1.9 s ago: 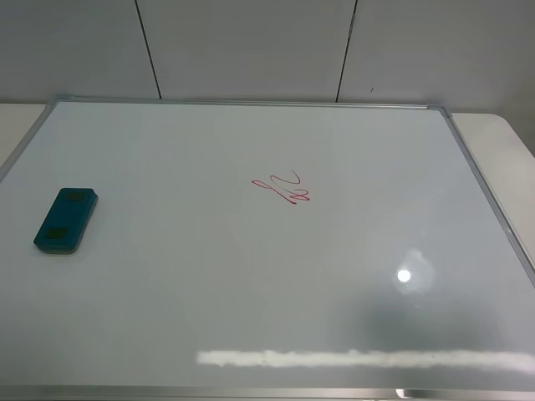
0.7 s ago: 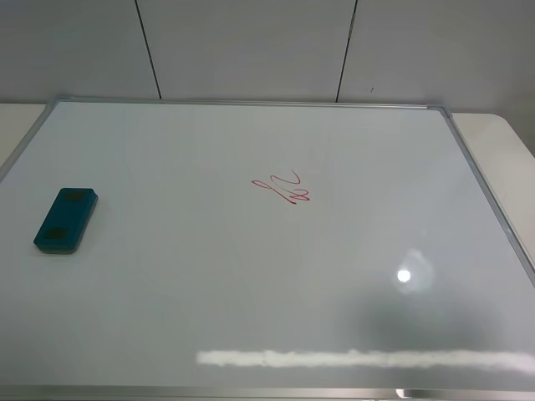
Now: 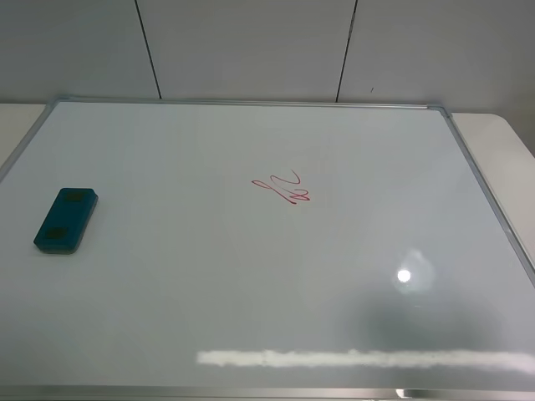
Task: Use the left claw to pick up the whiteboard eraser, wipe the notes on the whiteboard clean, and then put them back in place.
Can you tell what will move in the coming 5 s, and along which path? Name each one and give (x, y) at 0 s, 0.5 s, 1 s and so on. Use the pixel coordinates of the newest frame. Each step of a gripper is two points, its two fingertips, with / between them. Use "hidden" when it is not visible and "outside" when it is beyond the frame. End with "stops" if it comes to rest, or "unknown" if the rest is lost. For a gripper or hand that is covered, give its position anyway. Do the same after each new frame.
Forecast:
black robot gripper: outside outside outside outside outside (0, 203)/(28, 199) (0, 213)/(54, 211) (7, 216)/(79, 215) (19, 216)/(89, 219) (29, 216)/(95, 222) (35, 218)/(100, 223)

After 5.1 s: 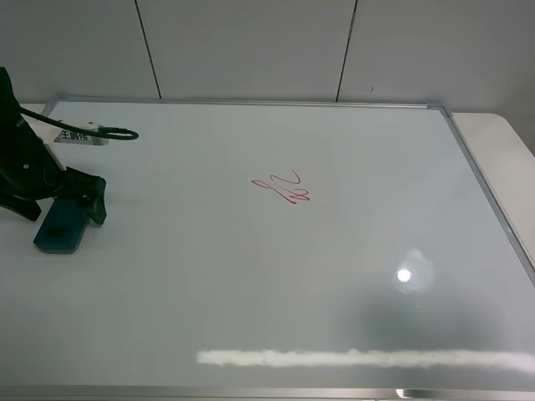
teal whiteboard eraser: (66, 221) (67, 221) (64, 221) (116, 184) (176, 170) (219, 163) (247, 172) (255, 183) (270, 192) (285, 201) (283, 193)
black robot gripper: (36, 218)/(100, 223) (48, 220)/(87, 221) (45, 219)/(84, 221) (100, 180)/(135, 185) (160, 165)/(192, 175) (206, 157)/(235, 167) (234, 164)/(262, 176) (242, 175)/(271, 188) (257, 183)/(286, 196) (271, 190)/(301, 205) (270, 183)/(299, 198)

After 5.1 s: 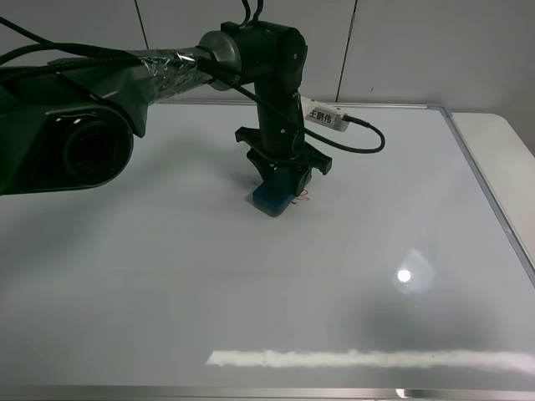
teal whiteboard eraser: (282, 190) (245, 168) (302, 205) (320, 220) (237, 171) (166, 181) (98, 191) stops
black robot gripper: (268, 180)/(297, 195) (232, 160)/(259, 173) (289, 194)/(317, 211) (306, 210)/(335, 229) (225, 163)/(252, 178) (152, 174)/(181, 190) (82, 188)/(118, 198) (82, 188)/(118, 197) (82, 188)/(117, 196) (79, 186)/(115, 191) (74, 184)/(118, 188)

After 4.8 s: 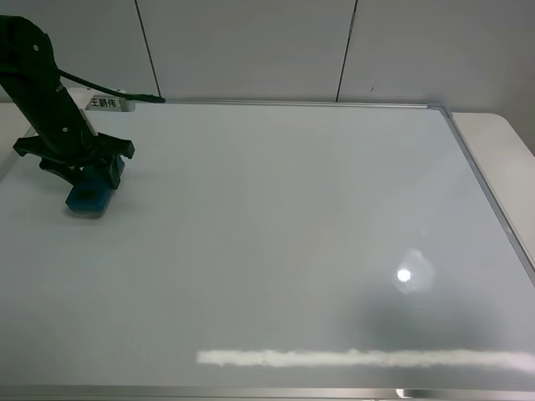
teal whiteboard eraser: (95, 185) (95, 195) stops
black robot gripper: (79, 183)/(115, 187) (67, 185)/(123, 189) (24, 135)/(66, 138) outside outside outside outside outside outside outside outside

